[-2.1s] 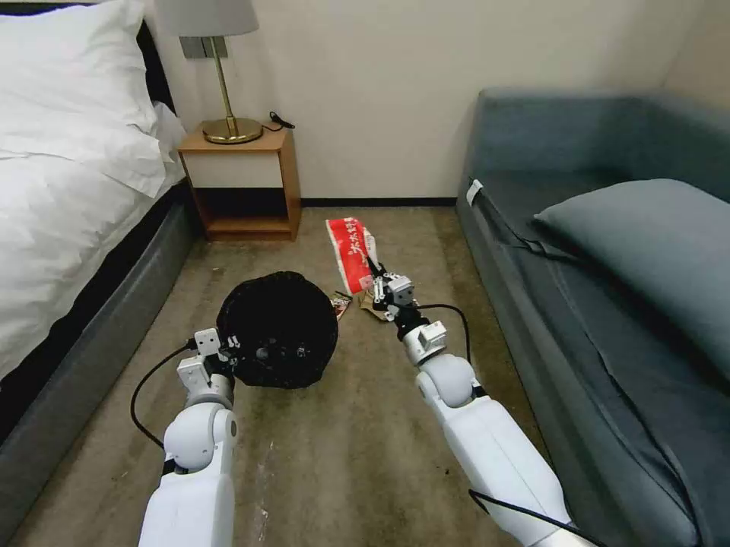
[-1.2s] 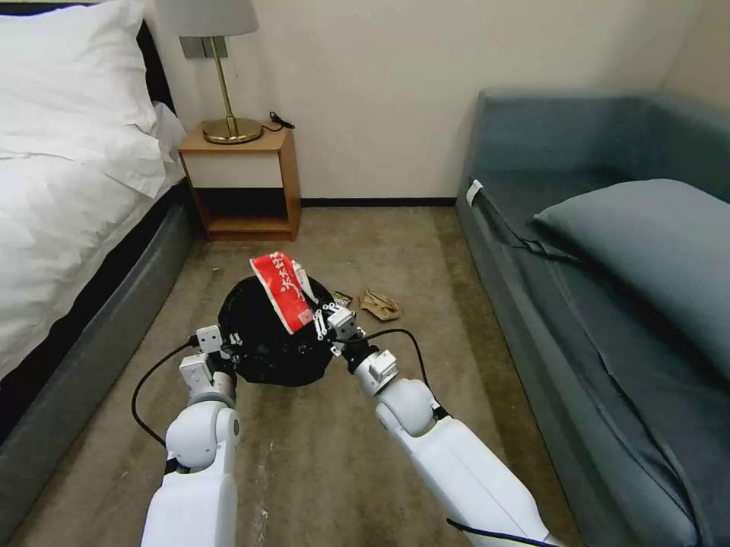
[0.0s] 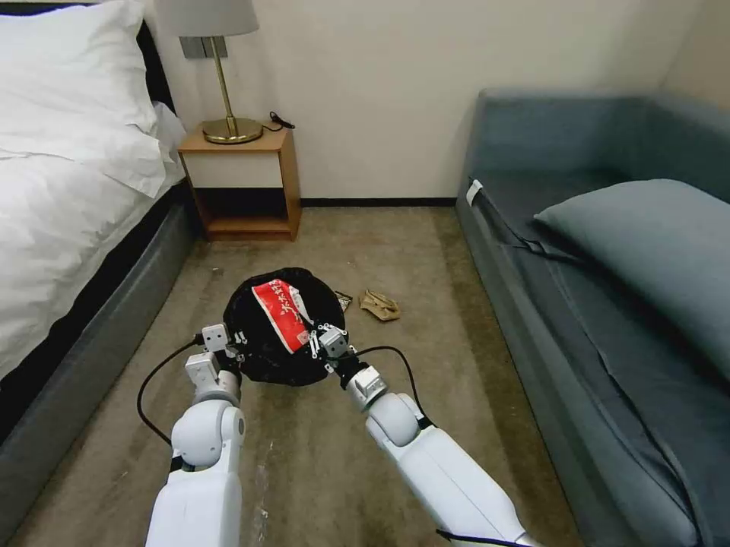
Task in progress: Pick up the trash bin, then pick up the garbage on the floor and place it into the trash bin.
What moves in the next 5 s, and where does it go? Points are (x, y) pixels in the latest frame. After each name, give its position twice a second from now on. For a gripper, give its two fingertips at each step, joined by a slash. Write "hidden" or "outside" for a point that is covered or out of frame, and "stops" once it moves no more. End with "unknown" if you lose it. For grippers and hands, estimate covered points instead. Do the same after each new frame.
red and white wrapper: (284, 315) (296, 336) (298, 340) (298, 338) (297, 338) (295, 341) stops
crumpled brown paper bag: (380, 305) (380, 305) (380, 305) (380, 305) (380, 305) (380, 305) (380, 305) (380, 305) (380, 307) (380, 317) (380, 336)
gold foil snack wrapper: (334, 310) (334, 310) (334, 310) (334, 310) (334, 310) (334, 310) (334, 310) (334, 310) (334, 311) (334, 322) (332, 342)
robot's right gripper: (302, 316)/(302, 316) (314, 308)/(293, 322) (325, 302)/(287, 328) (338, 290)/(297, 314) (407, 284)/(363, 294) (448, 304)/(403, 308) (459, 315)/(414, 319) (459, 318)/(414, 321) (456, 318)/(411, 323) (453, 320)/(408, 325) (451, 321)/(406, 326)

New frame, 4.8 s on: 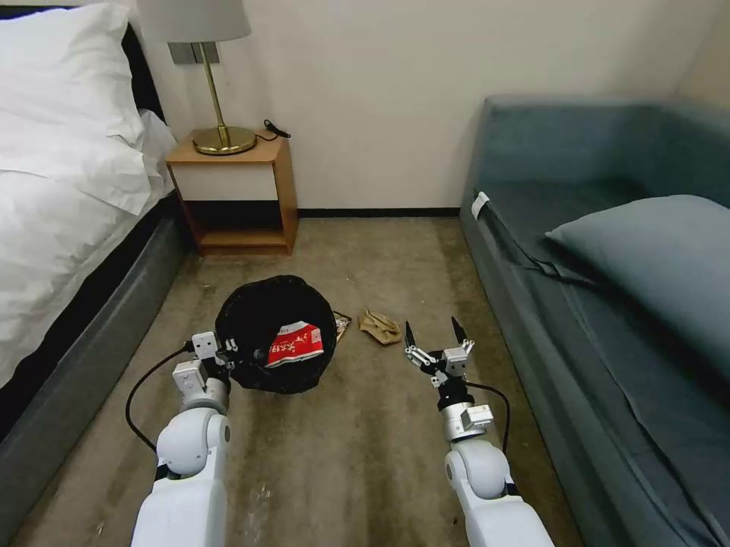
crumpled brown paper bag: (380, 327) (381, 350) (384, 384) (386, 417) (389, 451) stops
gold foil snack wrapper: (333, 332) (331, 357) (326, 394) (322, 430) (317, 467) stops
robot's right gripper: (452, 320)/(407, 325) (446, 322)/(402, 327) (443, 323)/(399, 329) (443, 324)/(399, 330) (438, 323)/(394, 332) (420, 324)/(378, 342) (385, 335)/(353, 367) (379, 375)/(352, 407) (401, 400)/(371, 419) (381, 409)/(351, 428) (389, 420)/(360, 438)

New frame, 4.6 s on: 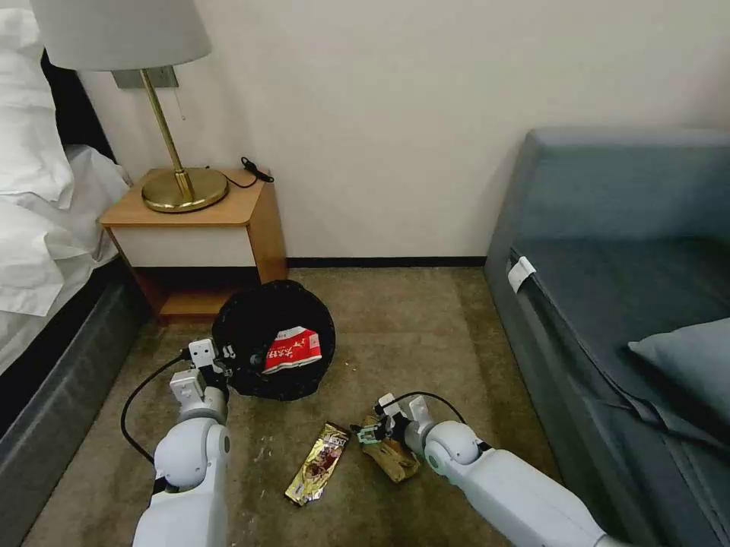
crumpled brown paper bag: (390, 449) (390, 449) (390, 449) (390, 450) (392, 448) (392, 444) (391, 441) (390, 426) (390, 390) (390, 343) (366, 305)
robot's right gripper: (381, 409)/(351, 428) (396, 423)/(366, 441) (393, 428)/(364, 445) (398, 431)/(370, 448) (390, 436)/(380, 443) (386, 438)/(386, 438) (384, 436)/(384, 436) (380, 421)/(380, 421) (386, 378)/(386, 379) (395, 333)/(395, 333) (365, 288)/(365, 289)

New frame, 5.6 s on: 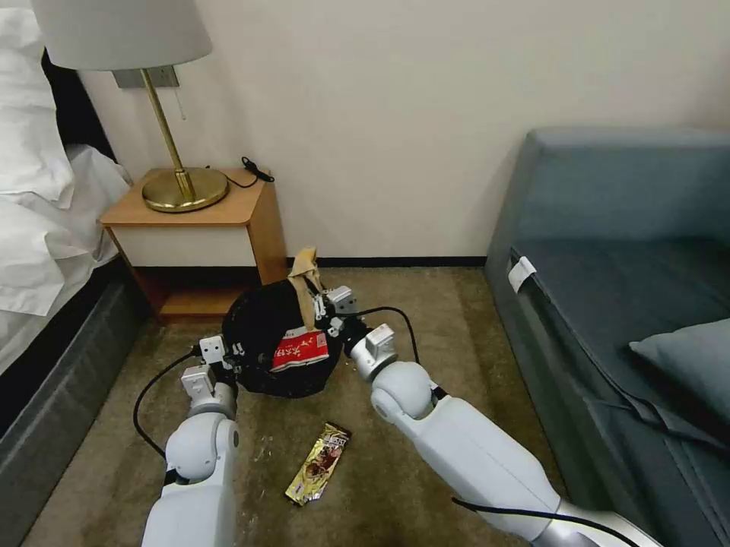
crumpled brown paper bag: (307, 287) (291, 297) (285, 309) (281, 316) (278, 323) (275, 329) (275, 334) (276, 340) (272, 344) (268, 349) (264, 346)
robot's right gripper: (305, 280)/(305, 280) (290, 292)/(290, 292) (286, 303)/(286, 304) (291, 305)/(283, 310) (301, 297)/(272, 317) (310, 295)/(270, 322) (311, 306)/(271, 323) (311, 310)/(269, 330) (308, 315)/(265, 336) (309, 263)/(266, 281) (344, 235)/(304, 253)

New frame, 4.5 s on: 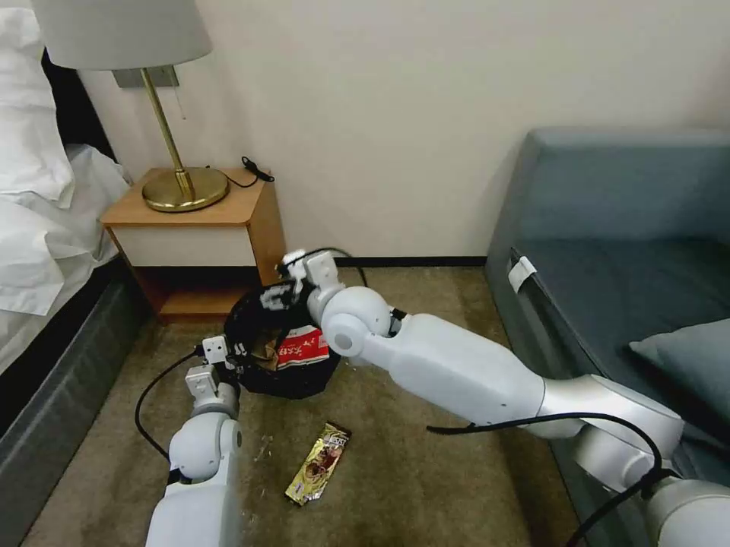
robot's right gripper: (309, 263)/(266, 281) (344, 235)/(304, 253) (389, 293)/(353, 304) (385, 357)/(349, 363) (372, 397)/(334, 406) (360, 419)/(322, 433) (346, 427)/(309, 444) (336, 442)/(300, 464) (330, 441)/(298, 470) (334, 443)/(303, 473) (341, 435)/(312, 464)

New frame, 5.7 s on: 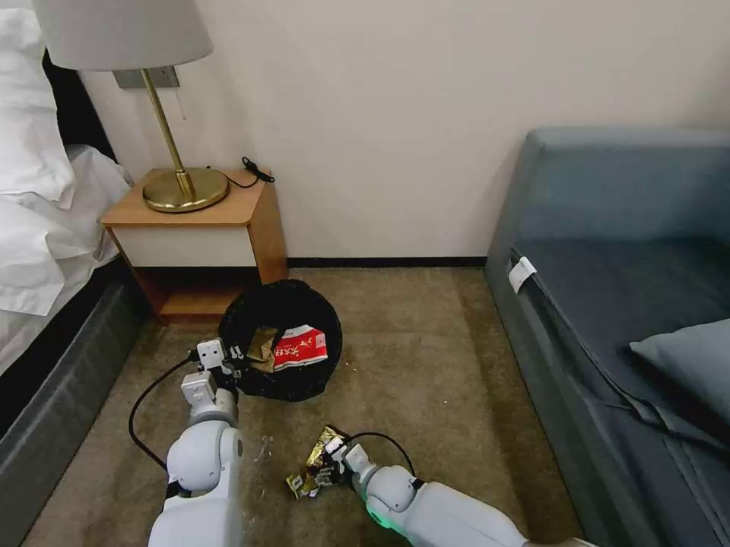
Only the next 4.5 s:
gold foil snack wrapper: (317, 463) (317, 446) (321, 436) (327, 407) (356, 368) (378, 328) (379, 296) (347, 288) (300, 288) (289, 310)
robot's right gripper: (340, 444)/(314, 469) (334, 448)/(325, 457) (335, 440)/(335, 440) (342, 410)/(341, 410) (369, 373)/(369, 373) (392, 342)/(391, 342) (389, 312)/(389, 312) (363, 287)/(363, 287) (306, 291)/(306, 291) (300, 319)/(300, 319)

